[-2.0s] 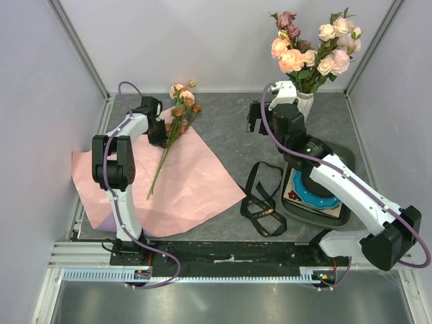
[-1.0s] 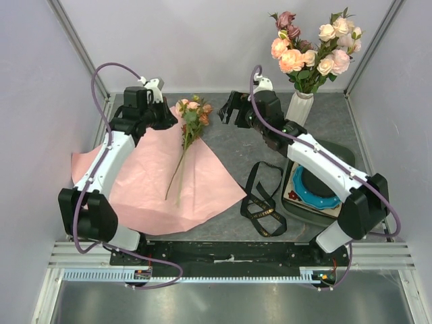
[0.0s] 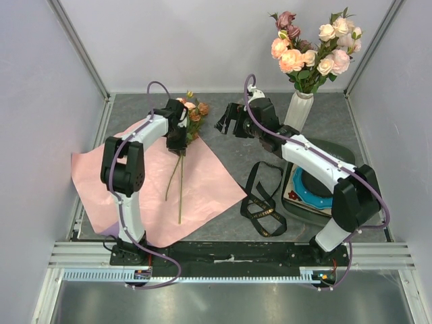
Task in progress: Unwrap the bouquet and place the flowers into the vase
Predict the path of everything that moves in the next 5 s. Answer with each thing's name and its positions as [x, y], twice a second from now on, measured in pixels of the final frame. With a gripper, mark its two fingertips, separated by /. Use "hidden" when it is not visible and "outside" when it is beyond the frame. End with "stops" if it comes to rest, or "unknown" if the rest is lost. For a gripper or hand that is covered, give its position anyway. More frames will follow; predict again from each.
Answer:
peach flower stem: [184, 138] [184, 126] [184, 114] [192, 106] [216, 105] [279, 80] [365, 38] [410, 11] [392, 4] [365, 2] hidden
robot's left gripper: [181, 155]/[184, 155] [183, 158]/[183, 158] [181, 140]/[181, 140] [195, 131]/[195, 131] [220, 140]/[220, 140] [216, 136]/[223, 141] [203, 129]/[213, 133] [198, 128]/[209, 132] [194, 126]/[209, 130] stops
robot's right gripper: [216, 126]/[234, 129] [217, 128]/[236, 130] [214, 132]/[232, 134] [205, 123]/[221, 123] [206, 121]/[213, 120] [234, 111]/[234, 111] [349, 42]/[349, 42] [368, 11]/[368, 11] [354, 12]/[355, 12] [344, 8]/[344, 8] [352, 3]/[352, 3]

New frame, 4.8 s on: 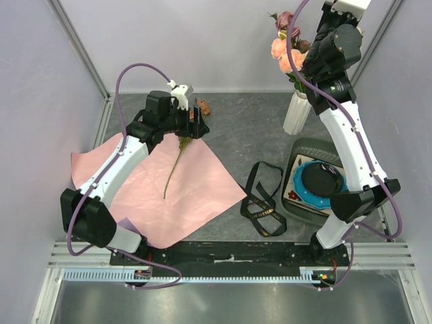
peach flower stem: hidden [367, 4] [348, 33] [349, 50] [338, 50] [344, 49] [351, 54] stops
brown rose stem: [188, 135] [188, 135] [188, 135] [188, 135] [188, 135] [188, 135] [188, 131] [193, 107] [215, 106] [227, 108] [241, 102]
robot's left gripper: [194, 126]/[209, 130] [194, 127]/[209, 130] [194, 127]/[209, 130] [193, 130]/[208, 132] [188, 131]/[203, 132] [175, 145]/[189, 144] [181, 153]/[181, 153] [189, 129]/[189, 129] [211, 133]/[211, 133] [221, 139]/[221, 139] [223, 141]/[225, 143]
robot's right gripper: [350, 2]/[350, 2] [345, 16]/[345, 16] [333, 55]/[333, 55] [327, 68]/[327, 68] [313, 76]/[336, 85] [304, 97]/[328, 106] [259, 127]/[282, 128] [227, 138]/[246, 139] [215, 133]/[225, 131] [218, 127]/[222, 127] [223, 126]/[223, 126]

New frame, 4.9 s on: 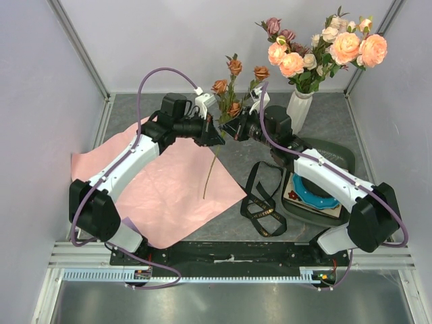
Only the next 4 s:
brown rose stem: [231, 109] [294, 62] [318, 37] [312, 31] [315, 32] [314, 50] [312, 60] [314, 66] [314, 70]
robot's left gripper: [225, 142]/[225, 142] [211, 133]/[223, 139] [208, 131]/[221, 137] [203, 129]/[216, 134] [204, 130]/[216, 134] [204, 130]/[216, 134] [203, 129]/[215, 133] [202, 127]/[214, 131] [202, 127]/[214, 130]
robot's right gripper: [222, 126]/[222, 126] [265, 89]/[265, 89] [306, 51]/[306, 51] [319, 36]/[319, 36] [325, 35]/[325, 35] [318, 62]/[318, 62] [313, 79]/[313, 79] [305, 92]/[314, 94] [298, 108]/[319, 112]

